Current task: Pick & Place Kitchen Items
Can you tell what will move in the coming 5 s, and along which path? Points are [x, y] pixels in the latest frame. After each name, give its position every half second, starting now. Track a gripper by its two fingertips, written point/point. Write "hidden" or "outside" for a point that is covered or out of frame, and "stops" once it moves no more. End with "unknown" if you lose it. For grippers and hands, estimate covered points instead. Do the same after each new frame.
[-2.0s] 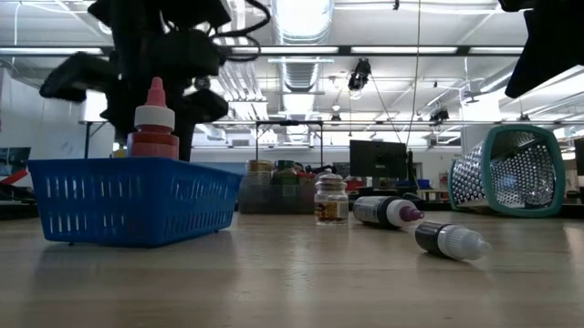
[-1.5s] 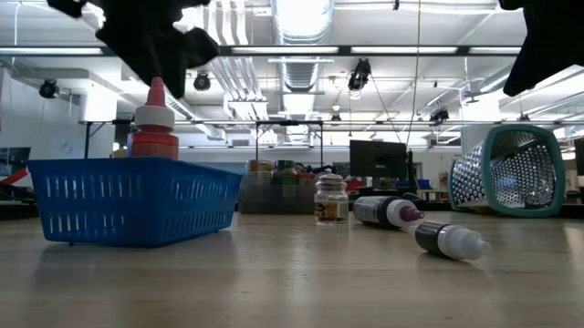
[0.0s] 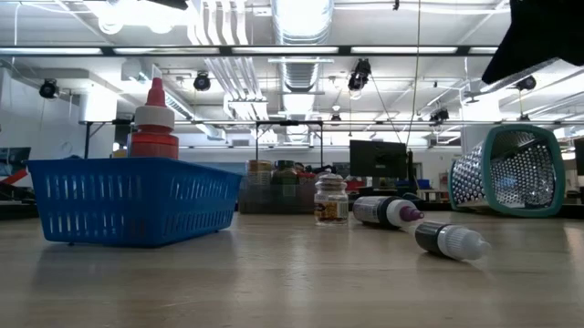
robot's left gripper: [187, 9]/[184, 4] [194, 1]/outside [194, 1]/outside [194, 2]/outside [199, 8]/[201, 4] [228, 29]/[227, 24] [262, 52]/[256, 43] [303, 116]/[298, 113] [325, 150]/[322, 145] [330, 177]/[331, 175] [331, 188]/[332, 188]
robot's right gripper: [484, 82]/[484, 82] [510, 89]/[510, 89] [500, 93]/[500, 93] [507, 79]/[507, 79] stops

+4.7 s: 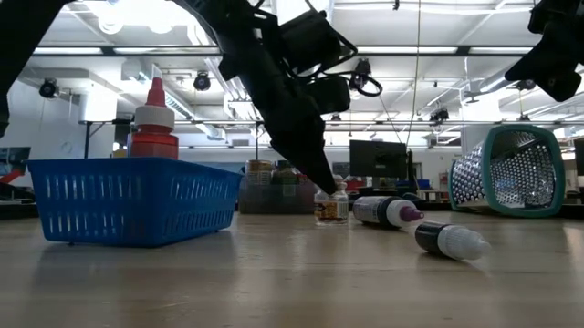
small glass spice jar: [331, 200] [331, 200] [331, 200] [325, 182] [316, 131] [300, 122] [281, 130] [268, 140] [266, 154] [266, 166] [266, 183]
robot's left gripper: [329, 189]/[330, 189] [331, 189]/[331, 189] [330, 190]/[331, 190] [325, 171]/[326, 171] [311, 121]/[316, 119] [296, 117]/[303, 116] [272, 123]/[278, 124] [265, 128]/[273, 129] [260, 145]/[269, 145] [263, 156]/[273, 157] [261, 172]/[272, 173]

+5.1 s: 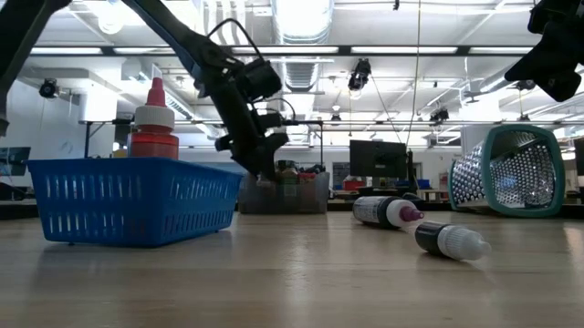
robot's left gripper: [261, 175]/[271, 177] [262, 185]/[273, 186] [261, 185]/[274, 187] [258, 160]/[272, 161] [249, 112]/[263, 108] [238, 53]/[249, 43] [223, 20]/[232, 4] [212, 2]/outside outside outside outside

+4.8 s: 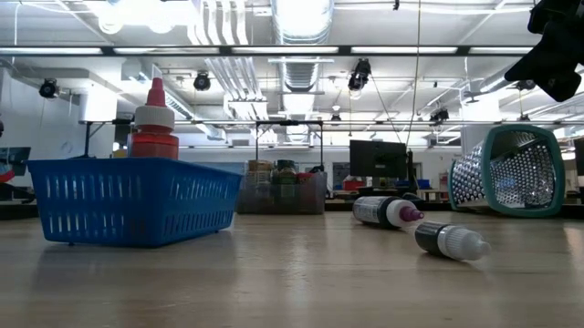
robot's left gripper: outside outside [174, 22]/[164, 8] [164, 29]/[159, 13] [221, 26]/[226, 6] [249, 40]/[258, 22] [210, 36]/[226, 25] [143, 37]/[167, 29] [58, 58]/[101, 49] outside outside

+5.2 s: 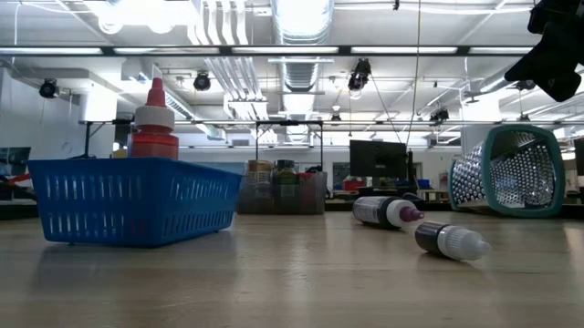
green and white carton: hidden hidden hidden hidden hidden hidden [2, 59] hidden hidden hidden [179, 7]

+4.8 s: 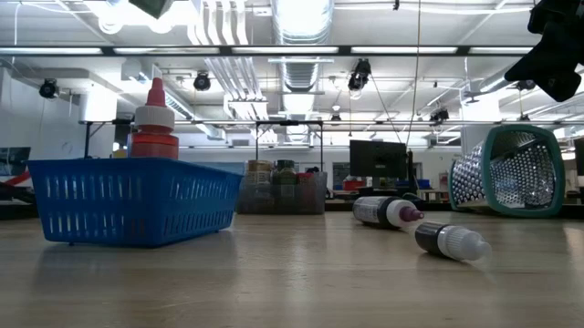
green and white carton: [151, 0] [221, 17] [263, 40] [245, 87] [231, 128] [230, 159] [234, 173] [233, 175] [229, 176] [224, 177] [222, 178]
robot's left gripper: outside [238, 1]/outside [269, 27]/[274, 30] [256, 76]/[261, 81] [236, 121]/[242, 126] [240, 152]/[246, 156] [244, 167]/[250, 170] [244, 167]/[250, 169] [244, 165]/[251, 168] [250, 151]/[257, 153] [261, 108]/[263, 110]

